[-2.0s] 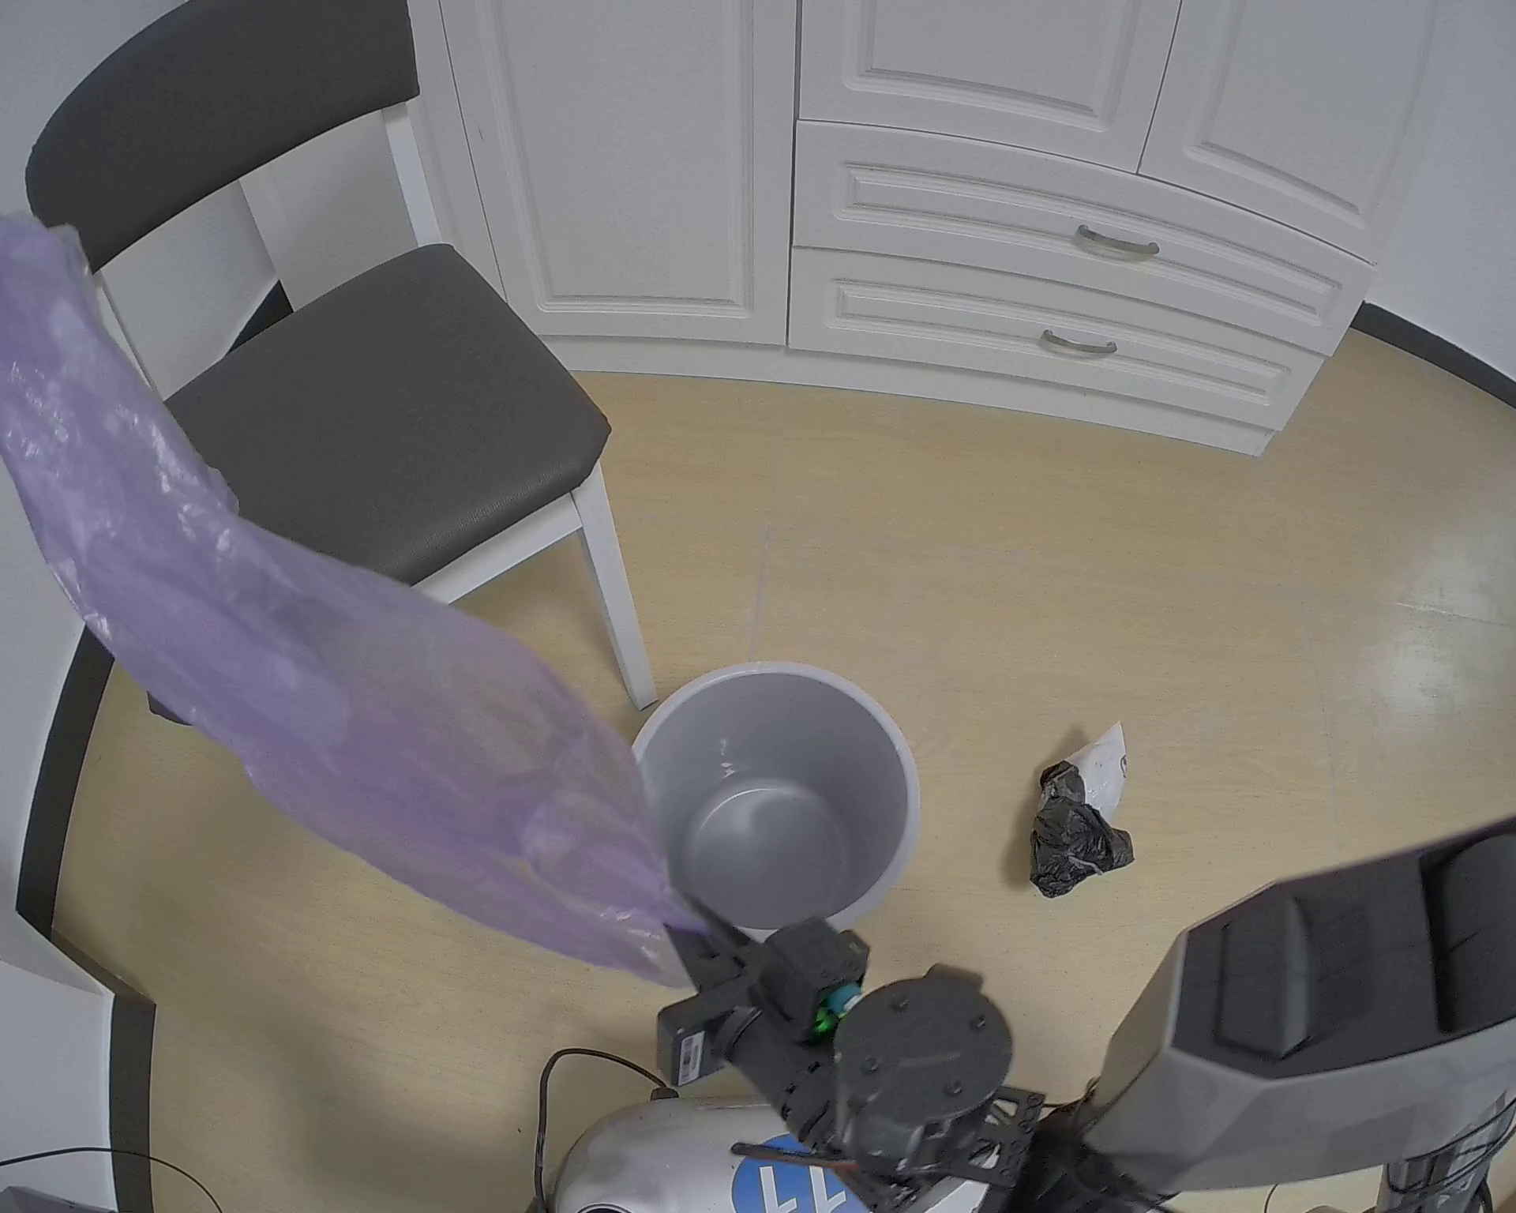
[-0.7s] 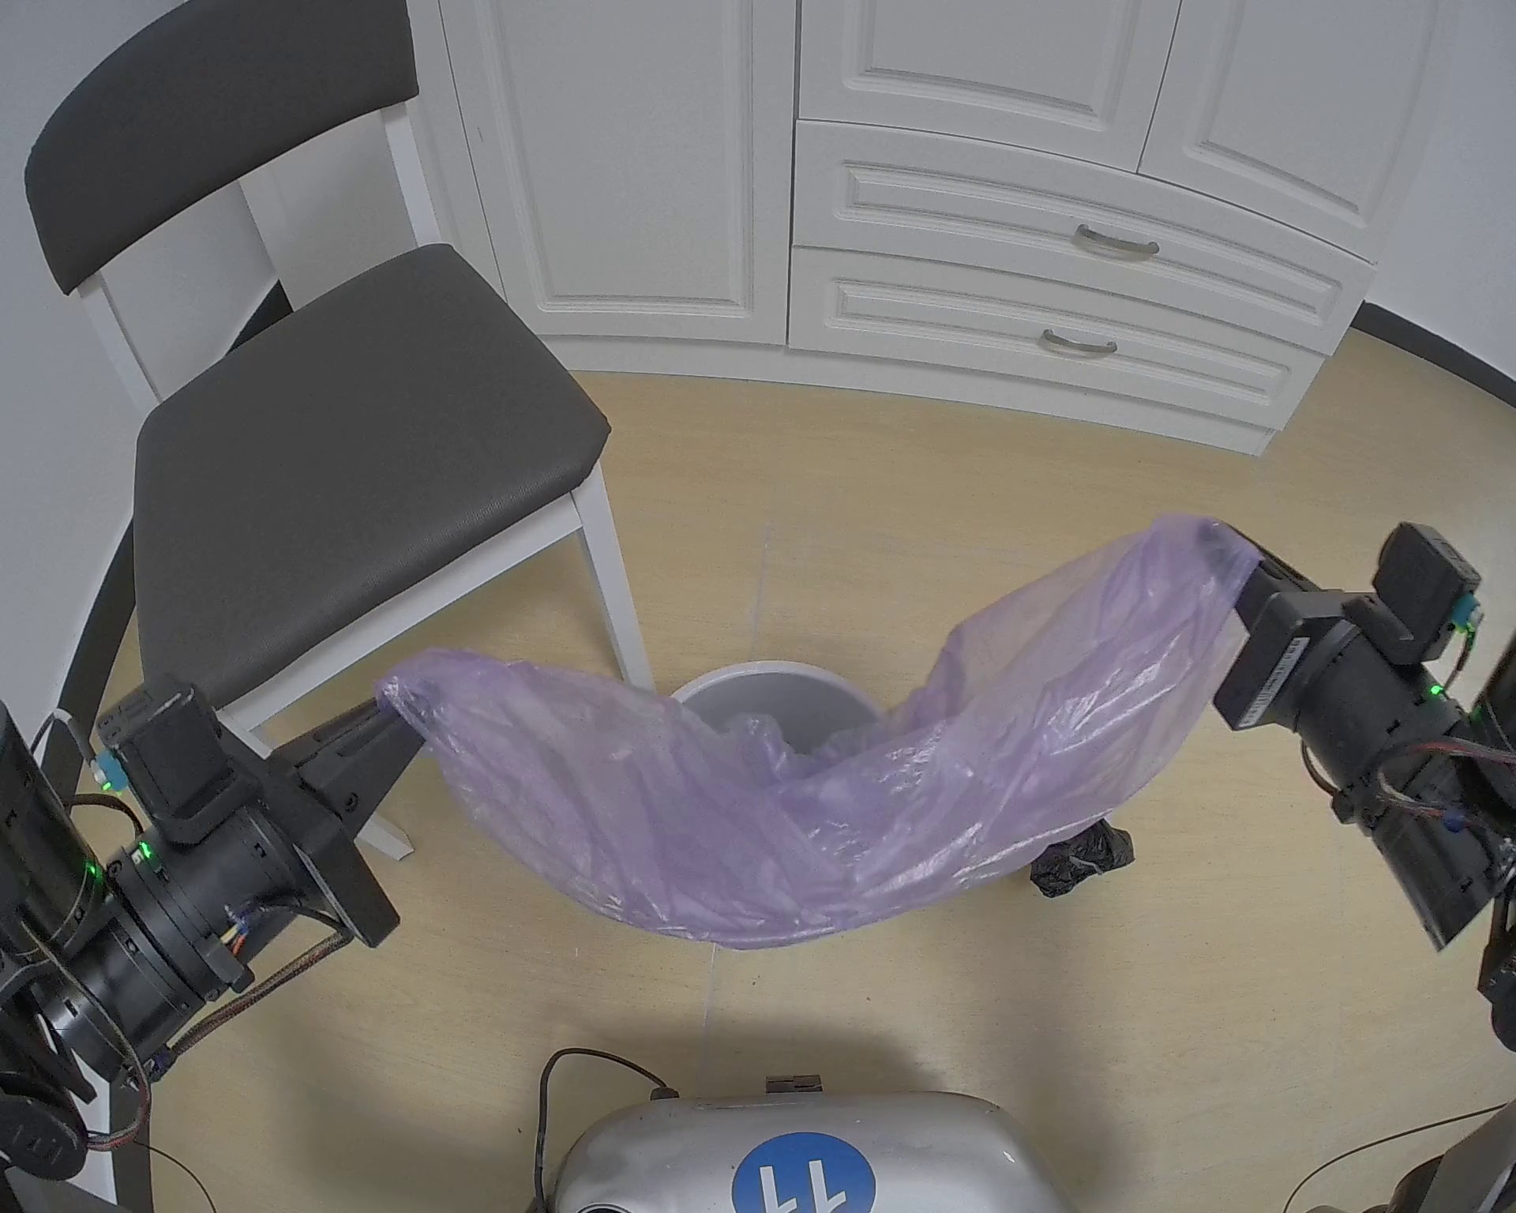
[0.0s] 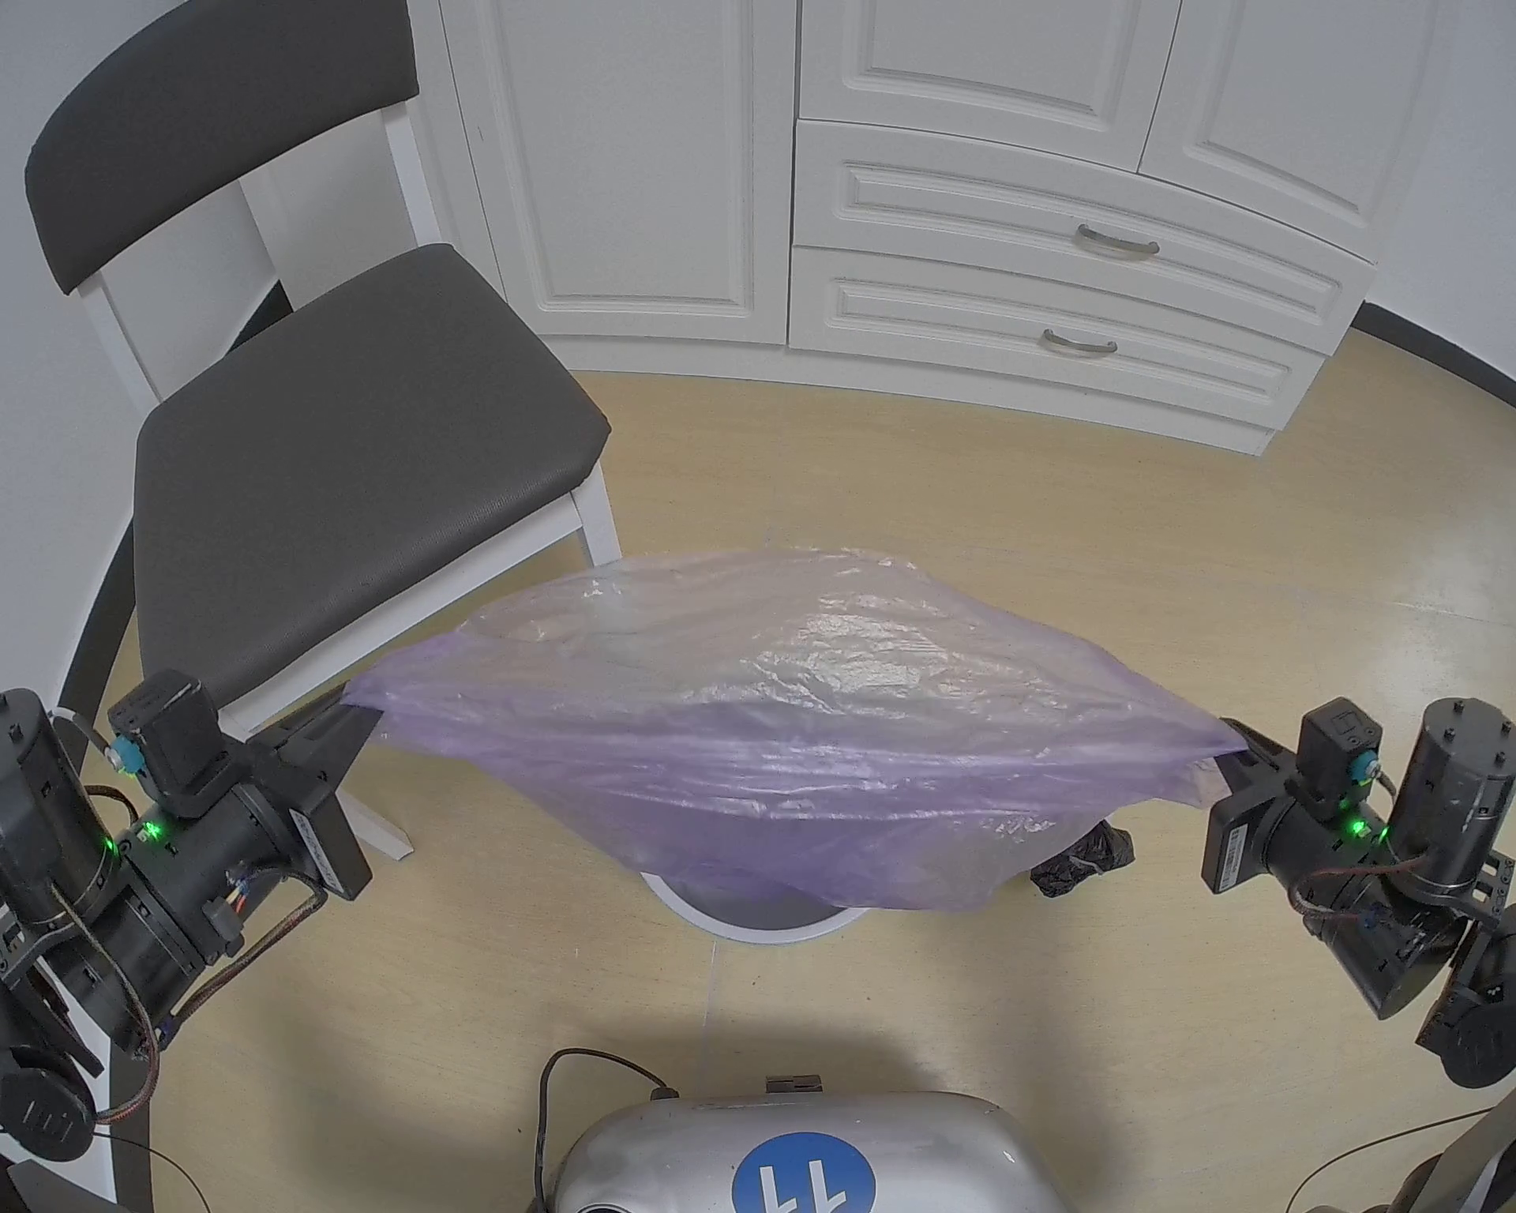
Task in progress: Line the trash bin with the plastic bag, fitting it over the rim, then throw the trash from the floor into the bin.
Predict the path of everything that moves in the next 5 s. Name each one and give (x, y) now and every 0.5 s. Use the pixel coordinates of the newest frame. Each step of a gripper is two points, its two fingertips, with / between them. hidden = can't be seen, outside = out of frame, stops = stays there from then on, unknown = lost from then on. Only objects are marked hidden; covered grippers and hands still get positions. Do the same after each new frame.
purple plastic bag: (793, 730) (785, 779) (765, 787) (757, 862) (802, 890) (809, 841) (816, 792) (817, 801) (817, 822) (824, 841) (824, 879)
robot's left gripper: (369, 688)/(377, 690) (363, 686)/(371, 688) (396, 613)/(404, 615) (615, 730)/(625, 734) (678, 683)/(688, 685) (648, 623)/(655, 621) (643, 637)/(650, 635) (645, 712)/(650, 710) (629, 750)/(635, 748) (555, 798)/(561, 799) (496, 833)/(503, 836)
robot's right gripper: (1216, 733)/(1222, 730) (1201, 791)/(1207, 788) (1148, 727)/(1155, 723) (1028, 799)/(1035, 794) (1016, 690)/(1023, 689) (1046, 637)/(1052, 638) (1040, 639)/(1045, 640) (1039, 704)/(1044, 706) (1039, 742)/(1044, 744) (1106, 806)/(1112, 804) (1136, 921)/(1141, 917)

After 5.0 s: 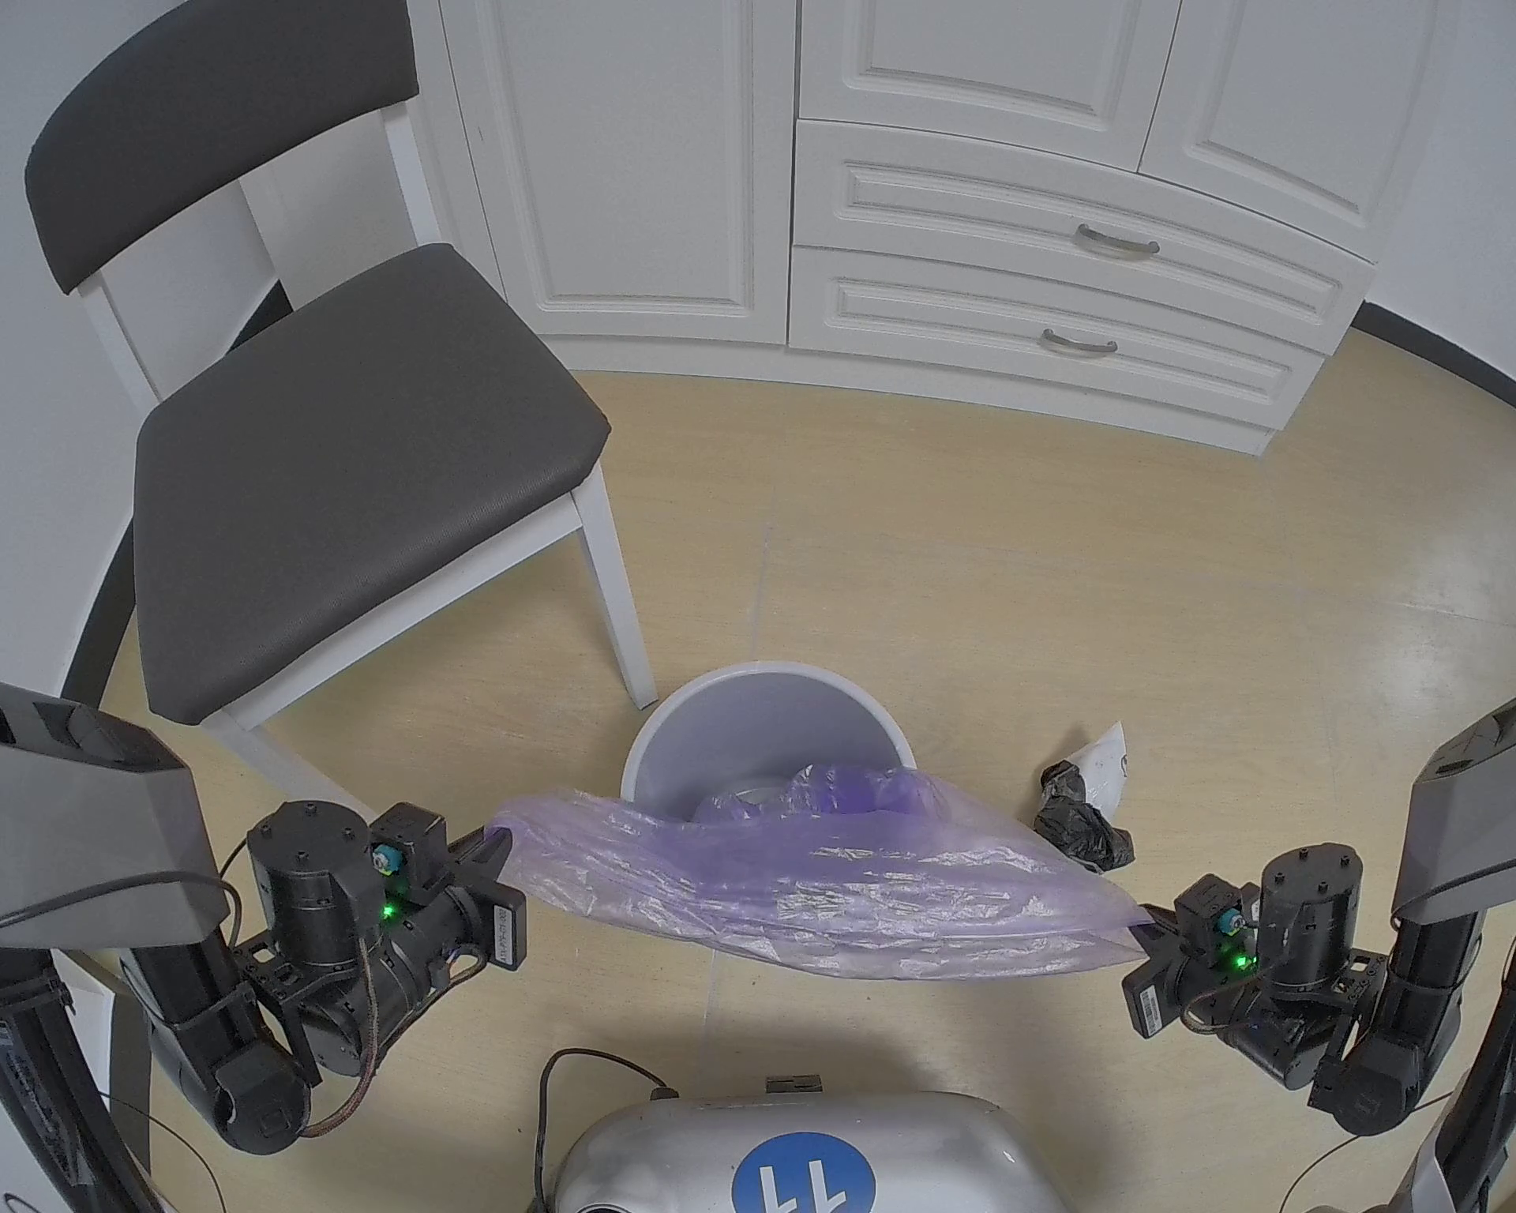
purple plastic bag: (824, 879) (809, 905) (805, 902) (802, 887) (800, 881) (798, 881) (797, 881) (794, 880) (791, 878) (791, 877) (774, 848)
robot's left gripper: (496, 833)/(503, 836) (512, 877)/(519, 880) (538, 880)/(544, 882) (543, 850)/(549, 851) (544, 854)/(550, 855) (544, 856)/(550, 857) (545, 857)/(551, 858) (500, 854)/(595, 869) (490, 852)/(606, 871) stops
robot's right gripper: (1136, 921)/(1141, 917) (1110, 981)/(1115, 977) (1071, 940)/(1076, 938) (1057, 908)/(1063, 907) (1010, 981)/(1102, 926) (1118, 978)/(1171, 913) (1042, 886)/(1141, 838) (786, 933)/(924, 828) (726, 940)/(849, 856) (732, 912)/(838, 853) (787, 781)/(793, 778)

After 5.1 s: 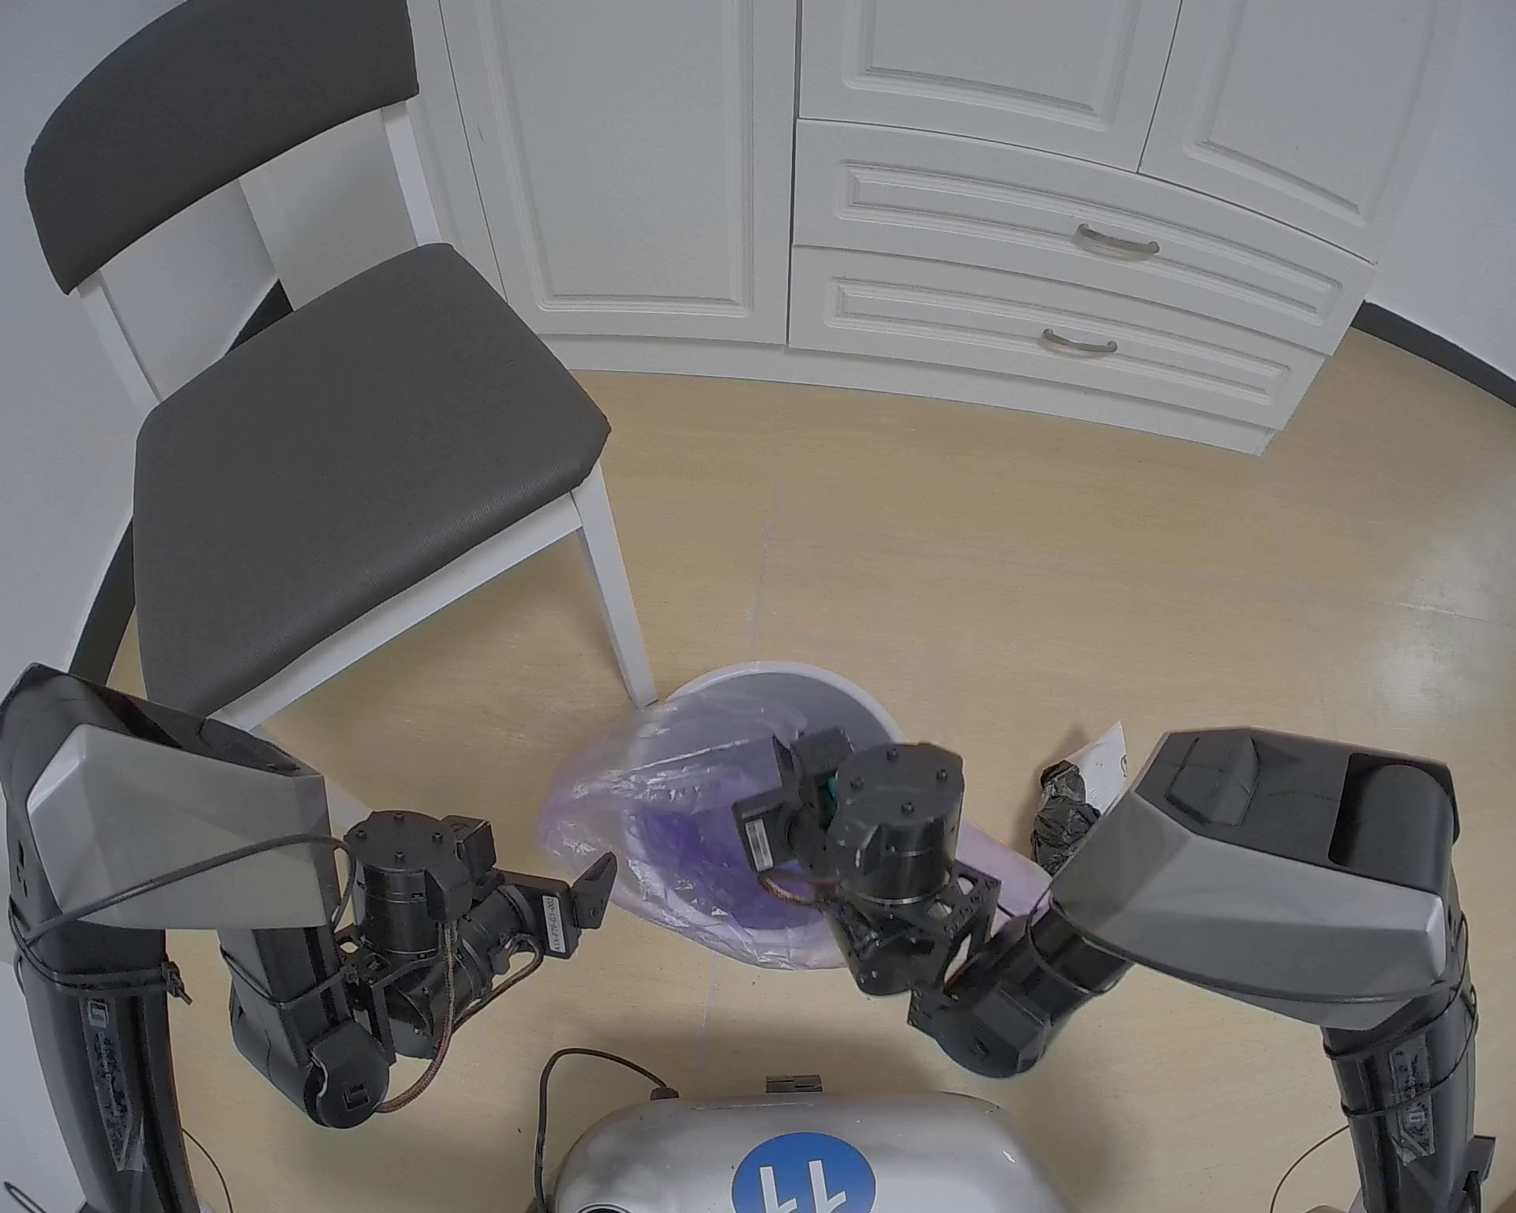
purple plastic bag: (770, 841) (786, 792) (793, 782) (792, 782) (793, 783) (791, 774) (791, 770) (790, 782) (786, 789) stops
robot's left gripper: (488, 843)/(605, 861) (490, 839)/(607, 856) (498, 838)/(617, 856) (501, 834)/(620, 853) (500, 811)/(618, 819) (490, 780)/(601, 766) (479, 762)/(583, 733) (481, 776)/(584, 749) (481, 786)/(585, 760) (510, 786)/(627, 770) (506, 777)/(623, 759)
robot's right gripper: (784, 736)/(790, 734) (797, 566)/(804, 566) (741, 615)/(861, 605) (769, 740)/(901, 691) (930, 803)/(1056, 782) (947, 698)/(1048, 726) (961, 668)/(1050, 707) (963, 699)/(1049, 735) (952, 704)/(1041, 737) (871, 675)/(973, 703) (866, 642)/(962, 671)

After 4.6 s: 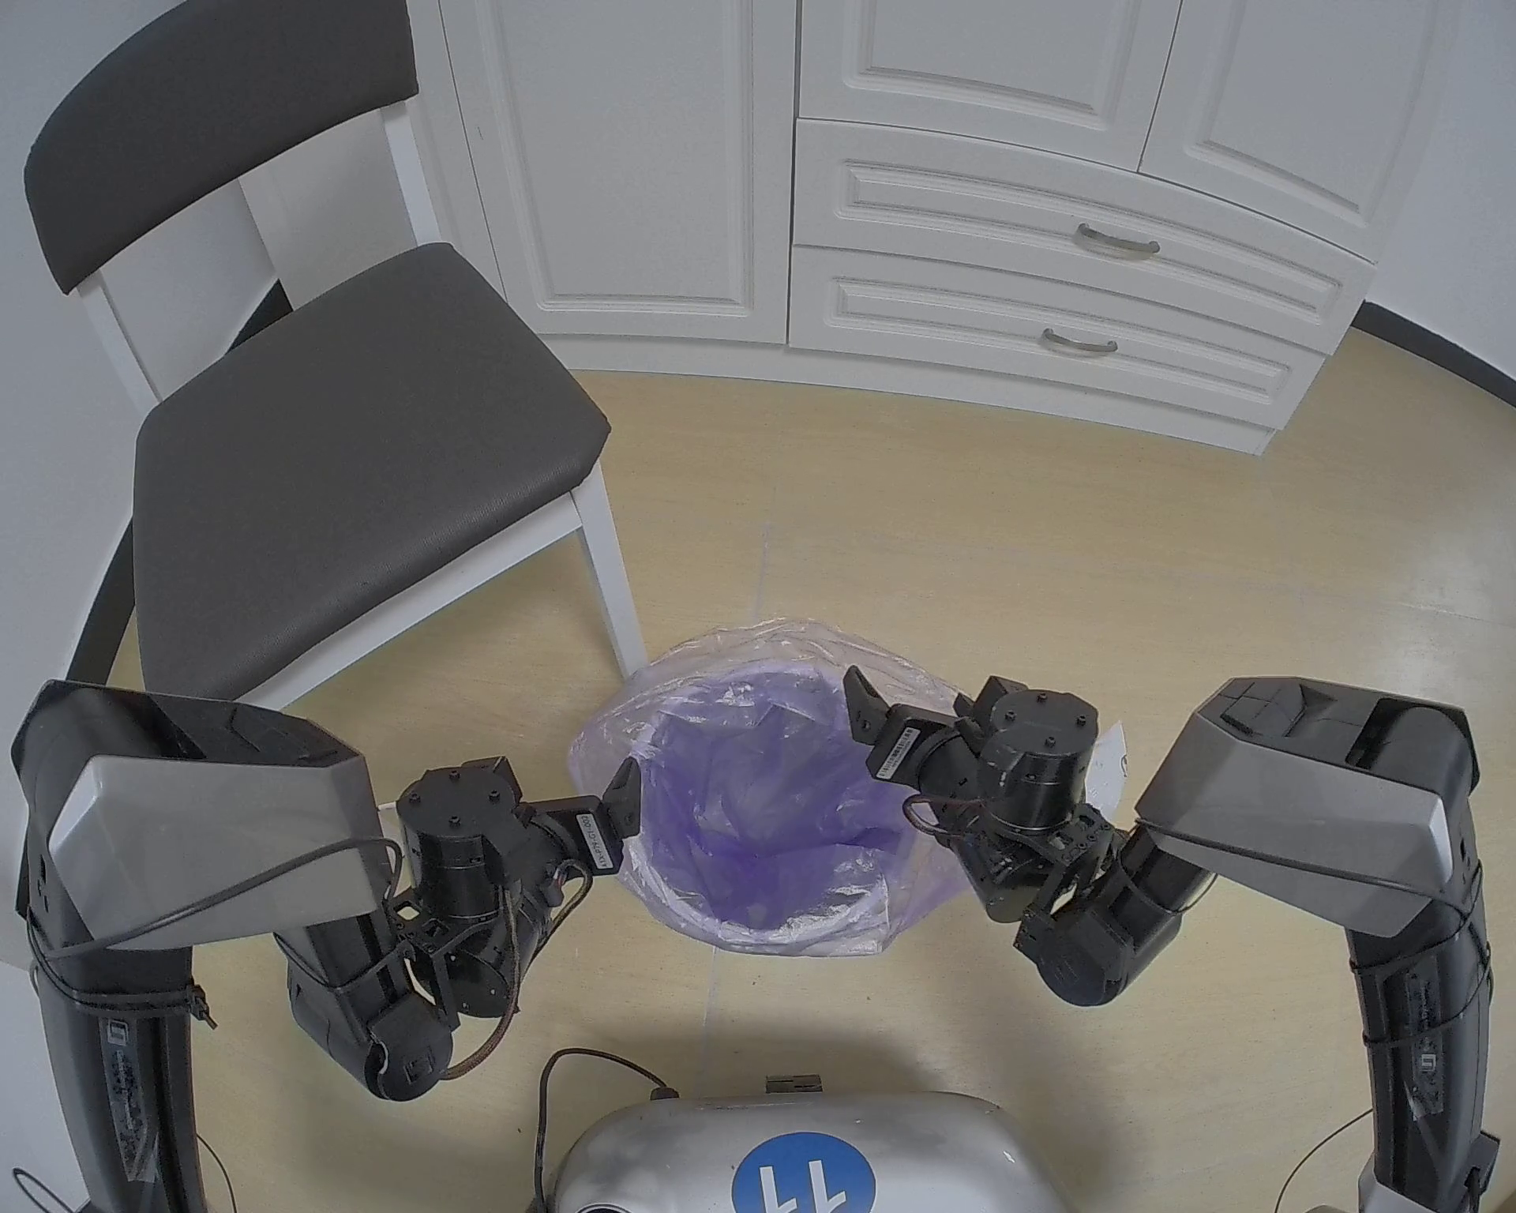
robot's left gripper: (508, 782)/(625, 766) (506, 777)/(623, 758) (507, 778)/(624, 760) (510, 782)/(625, 764) (499, 781)/(605, 754) (495, 824)/(587, 792) (499, 843)/(590, 812) (494, 836)/(586, 804) (497, 826)/(599, 802) (491, 827)/(595, 809) (487, 830)/(592, 812)
robot's right gripper: (856, 676)/(957, 702) (868, 652)/(964, 678) (895, 655)/(989, 670) (906, 648)/(999, 665) (931, 665)/(1034, 682) (985, 734)/(1082, 752) (976, 781)/(1063, 802) (954, 831)/(1039, 851) (962, 810)/(1050, 829) (988, 782)/(1081, 796) (963, 774)/(1056, 790)

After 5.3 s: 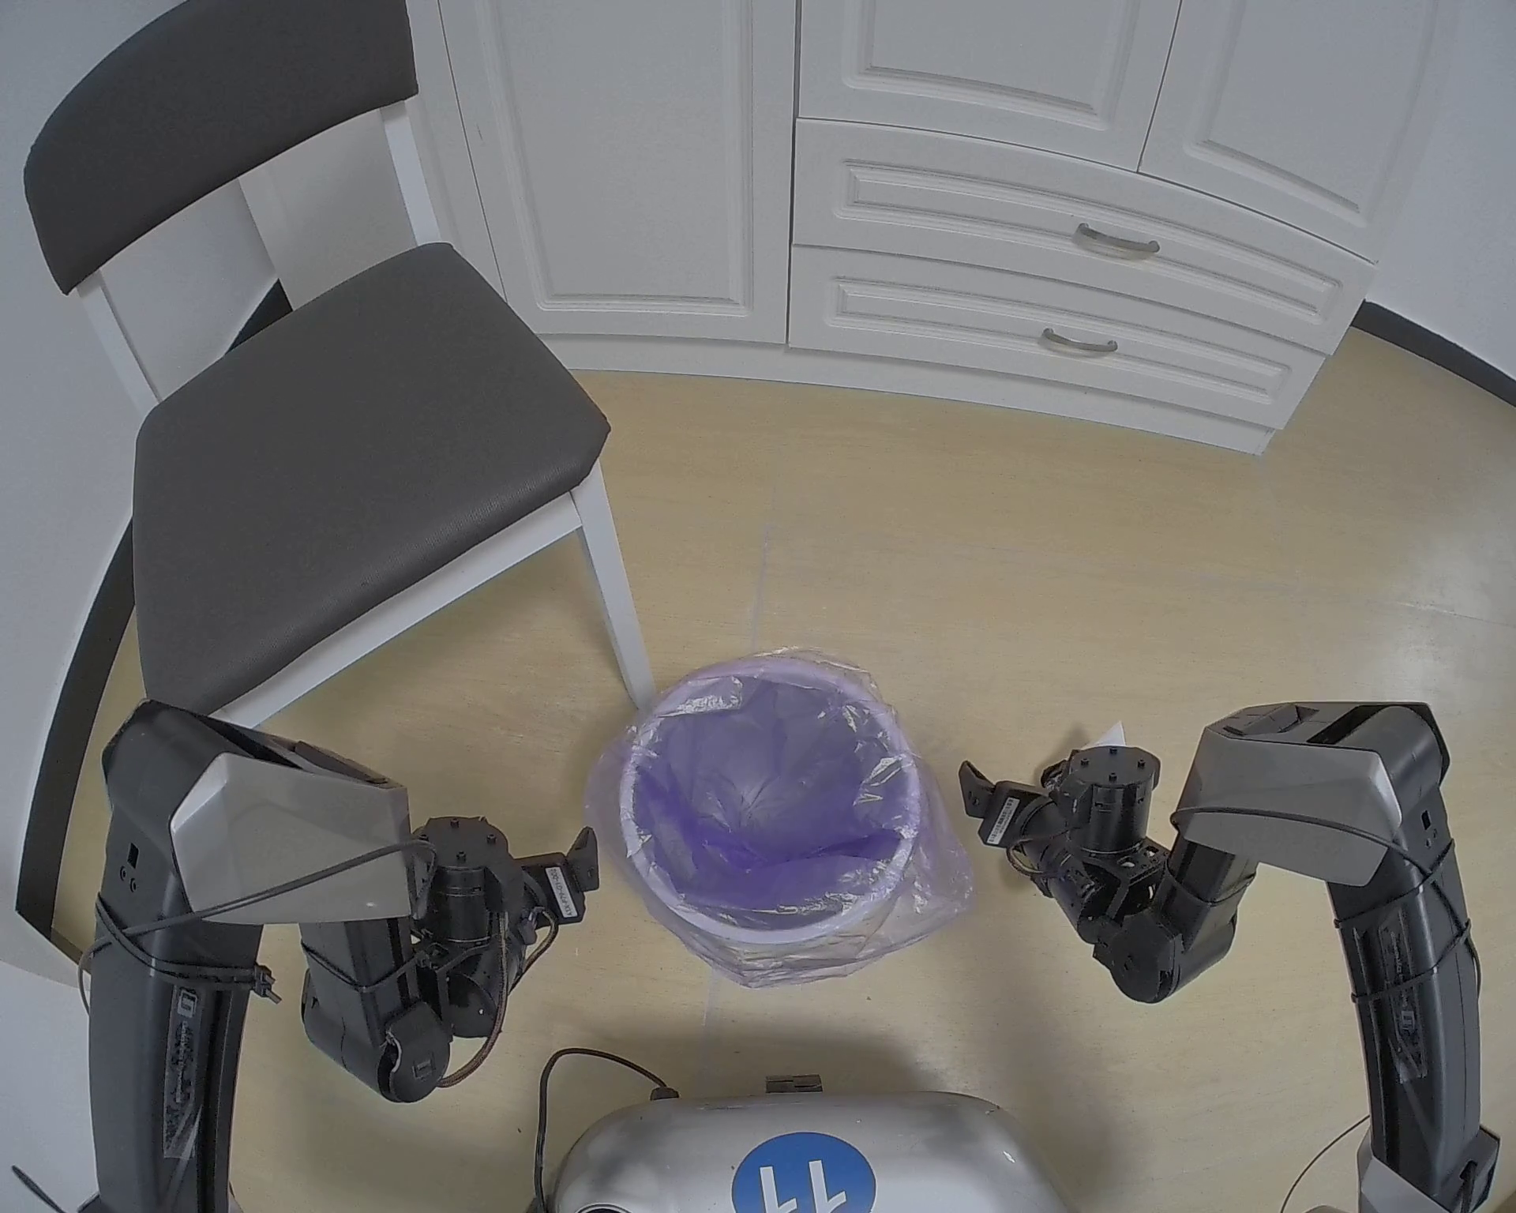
gray round trash bin: (772, 801) (772, 801) (772, 801) (772, 801) (772, 801) (767, 801) (746, 803) stops
robot's right gripper: (968, 770)/(1056, 789) (926, 842)/(1013, 854) (916, 831)/(1003, 851) (945, 771)/(1029, 799) (903, 720)/(1001, 734) (797, 782)/(905, 743) (770, 741)/(881, 709) (802, 707)/(912, 678) (834, 654)/(943, 633) (821, 695)/(933, 670) (882, 660)/(991, 656)

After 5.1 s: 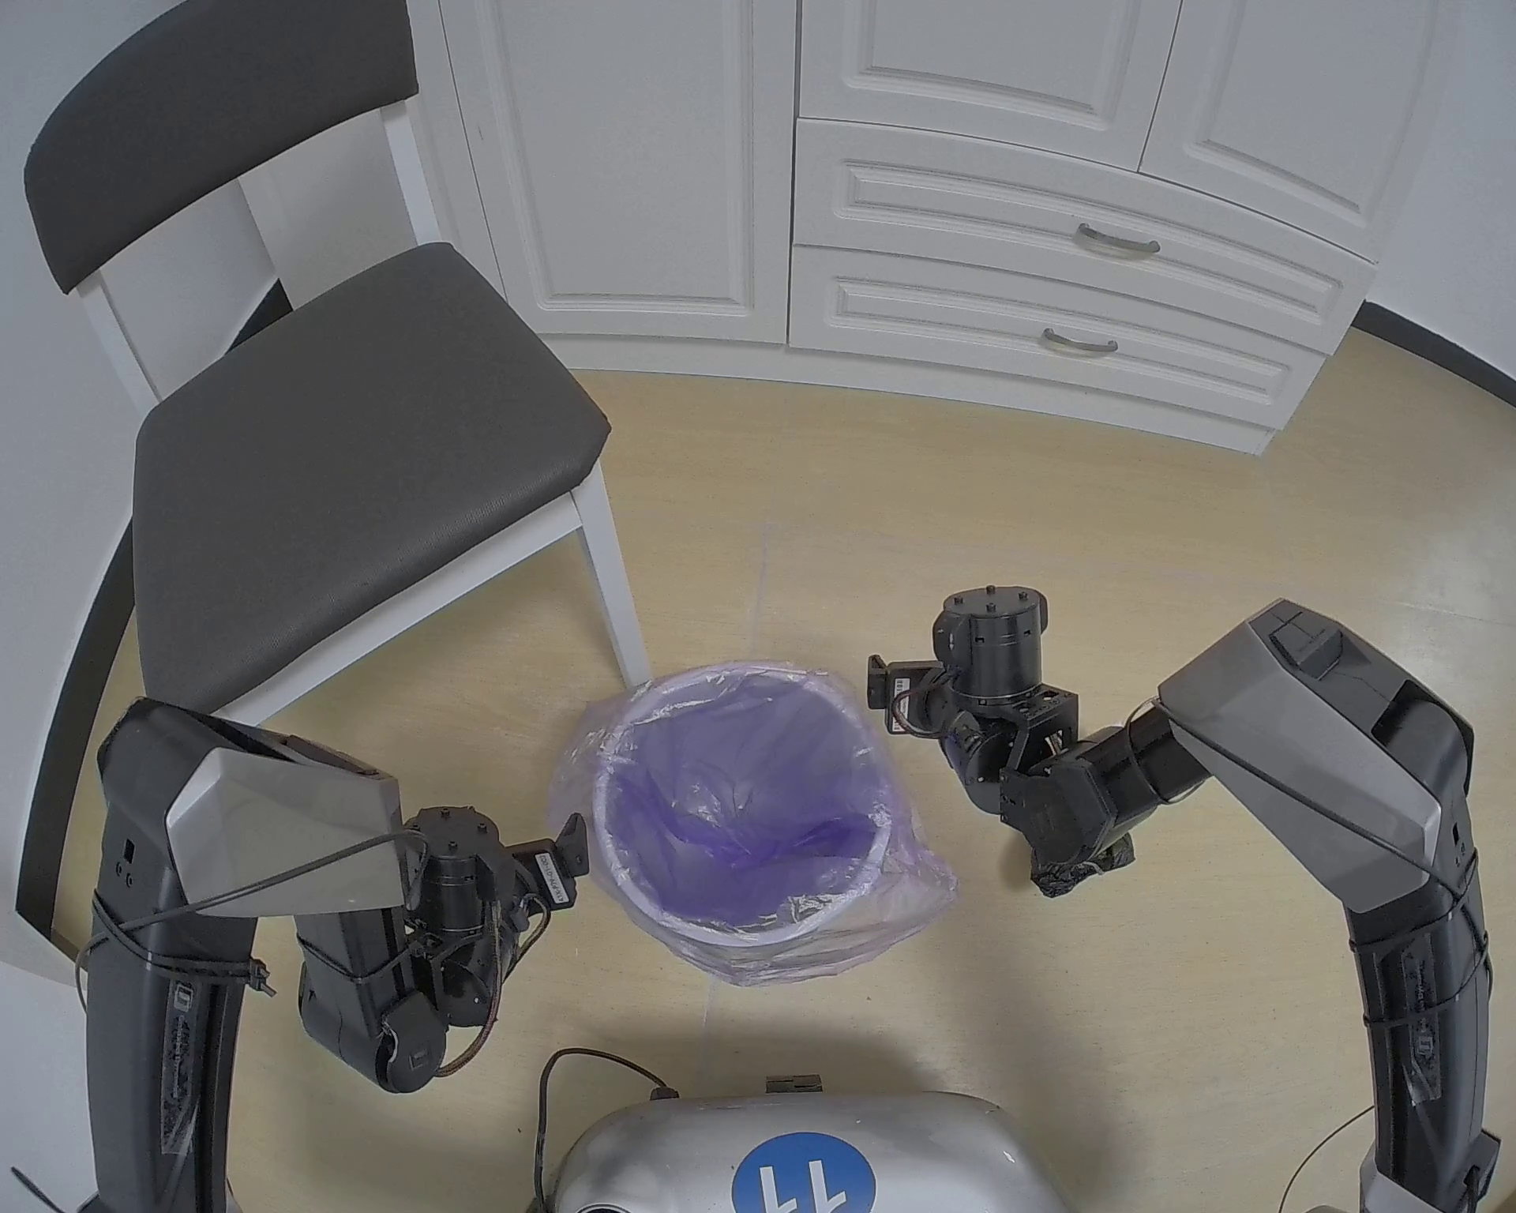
robot's left gripper: (470, 844)/(572, 822) (466, 845)/(567, 823) (461, 836)/(559, 812) (486, 818)/(583, 807) (497, 827)/(594, 833) (482, 909)/(587, 928) (496, 936)/(604, 952) (494, 945)/(601, 960) stops
robot's right gripper: (881, 663)/(990, 659) (892, 704)/(996, 698) (927, 677)/(1033, 682) (1034, 679)/(1129, 708) (1072, 726)/(1158, 756) (1091, 781)/(1176, 799) (1095, 825)/(1170, 851) (1076, 743)/(1144, 778) (1066, 775)/(1134, 808) (1095, 794)/(1106, 800) (1109, 779)/(1115, 782)

